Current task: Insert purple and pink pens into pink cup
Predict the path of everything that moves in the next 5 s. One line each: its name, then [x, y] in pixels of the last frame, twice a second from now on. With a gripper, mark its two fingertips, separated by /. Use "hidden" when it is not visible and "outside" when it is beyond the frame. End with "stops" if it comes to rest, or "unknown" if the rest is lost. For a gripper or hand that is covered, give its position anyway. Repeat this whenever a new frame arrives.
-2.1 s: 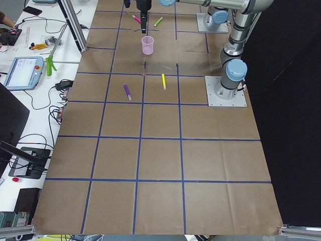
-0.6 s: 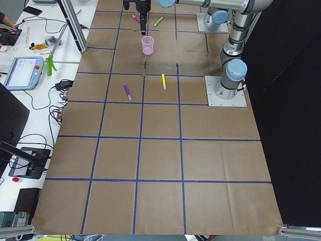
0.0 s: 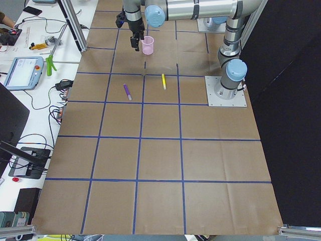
robot's left gripper: [139, 49]/[143, 38] [131, 60]/[139, 51] [126, 71]/[137, 64] [122, 79]/[134, 74] [118, 80]/[130, 77] [117, 83]/[129, 82] [118, 85]/[130, 85] [119, 85]/[131, 85] [120, 87]/[131, 86] [123, 87]/[127, 87] [124, 86]/[126, 86]
robot's right gripper: outside outside outside outside outside outside [153, 0]/[143, 1] [151, 1]/[141, 2] [146, 6]/[136, 8] [143, 11]/[134, 14] [144, 14]/[135, 17]

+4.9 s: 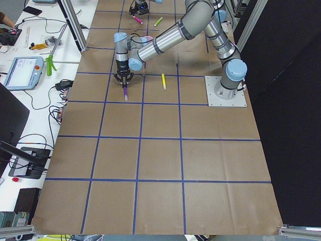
purple pen: [125, 92] [126, 77] [127, 62] [131, 52] [135, 41] [139, 33] [145, 35] [147, 39] [149, 42] stops
robot's left gripper: [124, 87]/[126, 87] [123, 78]/[125, 77] [125, 55]/[127, 54] [128, 37]/[130, 37] [131, 26]/[133, 25] [136, 24]/[138, 23] [140, 26]/[142, 25] [144, 32]/[145, 31] [145, 38]/[146, 36] [141, 38]/[147, 33] [135, 29]/[144, 21]
robot's right gripper: [144, 14]/[135, 16] [143, 17]/[134, 19] [144, 19]/[135, 21] [143, 19]/[137, 21] [140, 19]/[138, 20] [140, 19]/[138, 19] [139, 13]/[137, 14] [140, 2]/[138, 2] outside outside outside

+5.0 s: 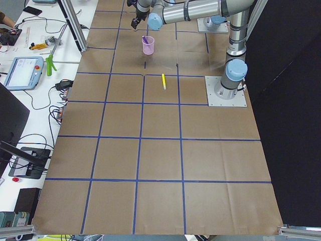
pink pen: hidden hidden hidden [153, 1] hidden hidden hidden [144, 34] [146, 41] [147, 45] [147, 45]
robot's left gripper: [135, 29]/[144, 21] [137, 26]/[145, 17] [143, 31]/[147, 21] [147, 39]/[148, 28] stops
robot's right gripper: outside outside outside outside [152, 9]/[150, 8] [147, 18]/[145, 18] [141, 27]/[139, 26] [147, 34]/[145, 33] [149, 34]/[147, 33] [152, 33]/[144, 31] [148, 27]/[140, 25]

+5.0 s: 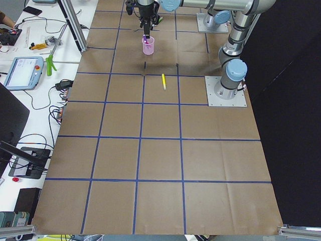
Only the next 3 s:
robot's right gripper: [148, 27]/[140, 25] [148, 19]/[141, 17] [149, 9]/[146, 5] outside outside outside outside

